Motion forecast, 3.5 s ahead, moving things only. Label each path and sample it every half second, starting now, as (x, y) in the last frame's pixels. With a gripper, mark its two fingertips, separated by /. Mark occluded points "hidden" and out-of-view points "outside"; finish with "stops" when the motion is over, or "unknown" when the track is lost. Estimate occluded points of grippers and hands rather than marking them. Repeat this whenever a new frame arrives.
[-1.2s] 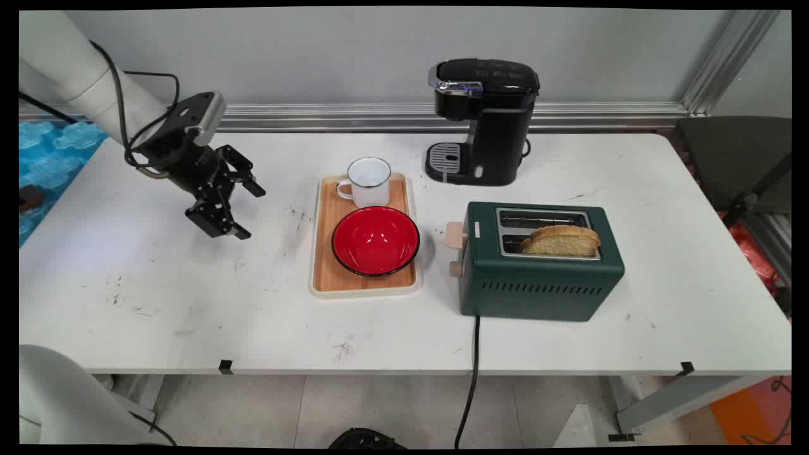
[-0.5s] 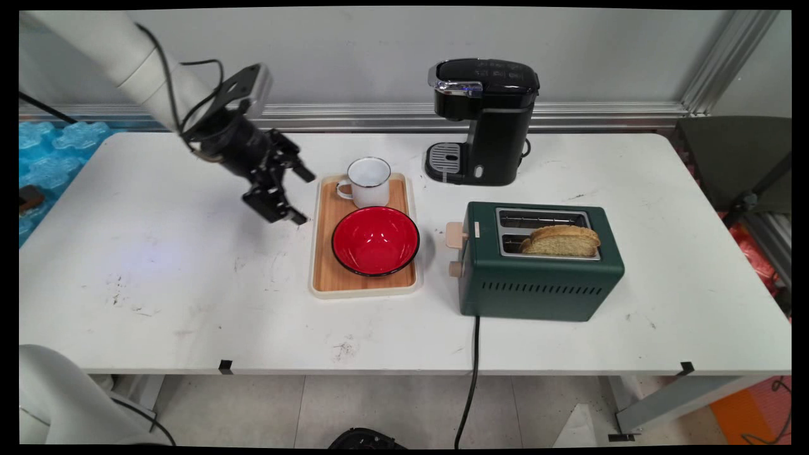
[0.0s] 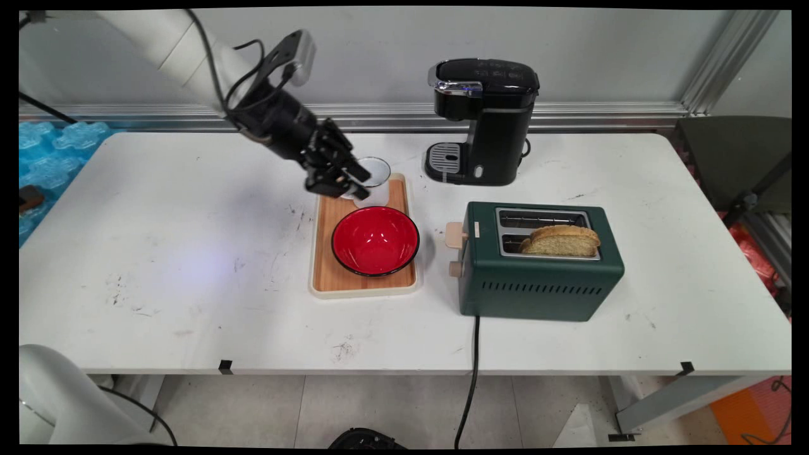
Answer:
robot gripper: (368, 176)/(365, 195) (408, 176)/(405, 182) (434, 189)/(430, 196) (443, 212)/(439, 218) (450, 220)/(446, 227) (456, 227)/(452, 234) (458, 234)/(454, 240) (459, 240)/(455, 246)

